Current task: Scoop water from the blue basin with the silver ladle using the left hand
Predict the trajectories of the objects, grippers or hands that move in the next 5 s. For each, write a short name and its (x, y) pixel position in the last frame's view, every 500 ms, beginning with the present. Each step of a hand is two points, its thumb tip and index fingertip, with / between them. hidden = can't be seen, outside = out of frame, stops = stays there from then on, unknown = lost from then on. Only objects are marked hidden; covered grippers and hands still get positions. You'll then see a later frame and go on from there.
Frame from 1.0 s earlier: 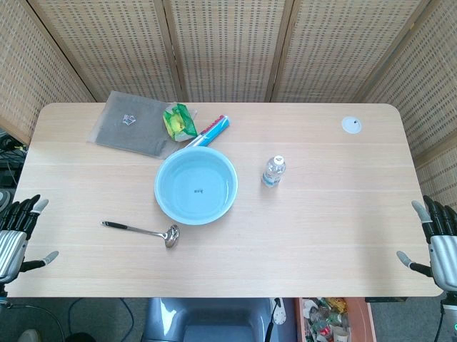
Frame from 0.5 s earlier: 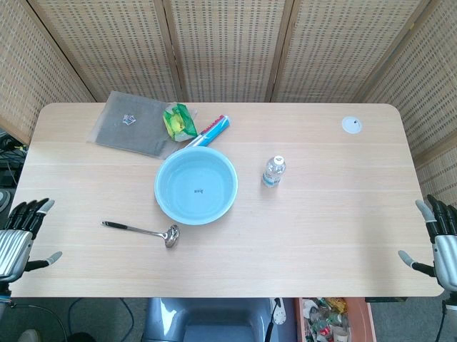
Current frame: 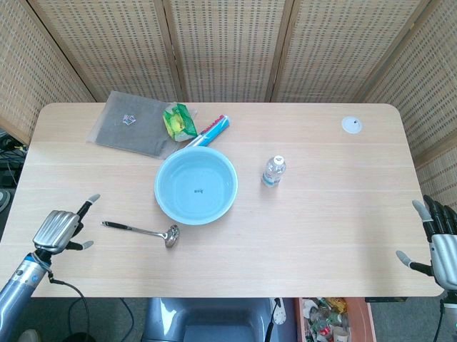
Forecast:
silver ladle with black handle: (145, 232) (145, 232) (145, 232) (145, 232) (145, 232) (145, 232) (145, 234) (145, 234) (151, 231) (164, 196) (177, 171)
left robot hand: (92, 242)/(99, 195) (114, 235)/(119, 216) (117, 232)/(122, 217) (121, 230)/(124, 221) (124, 232)/(127, 223) (124, 232)/(126, 225) (124, 229)/(125, 224) (121, 227)/(122, 221) (127, 220)/(128, 215) (137, 185)/(139, 179) (149, 161)/(152, 155)
right robot hand: (397, 252)/(413, 201) (398, 252)/(414, 201) (397, 252)/(413, 201) (398, 252)/(413, 202) (398, 252)/(413, 202) (398, 252)/(414, 201) (398, 252)/(414, 202) (397, 253)/(413, 202) (397, 252)/(413, 201) (403, 247)/(420, 197) (405, 243)/(423, 193)

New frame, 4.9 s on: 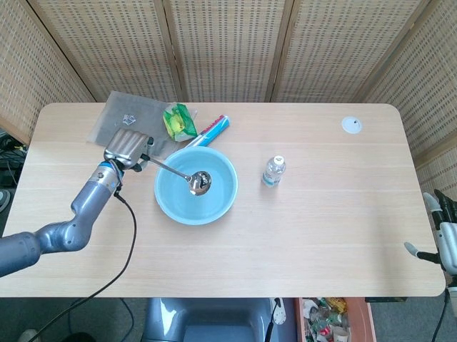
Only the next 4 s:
silver ladle with black handle: (175, 172) (182, 168) (187, 170) (194, 175) (193, 177) (189, 177) (190, 175) (191, 171) (189, 169)
left robot hand: (146, 162)/(149, 156) (160, 158)/(164, 151) (172, 159)/(176, 153) (182, 164)/(187, 158) (179, 166)/(184, 159) (172, 165)/(176, 158) (171, 163)/(175, 156) (170, 159)/(174, 152) (167, 157)/(171, 150)

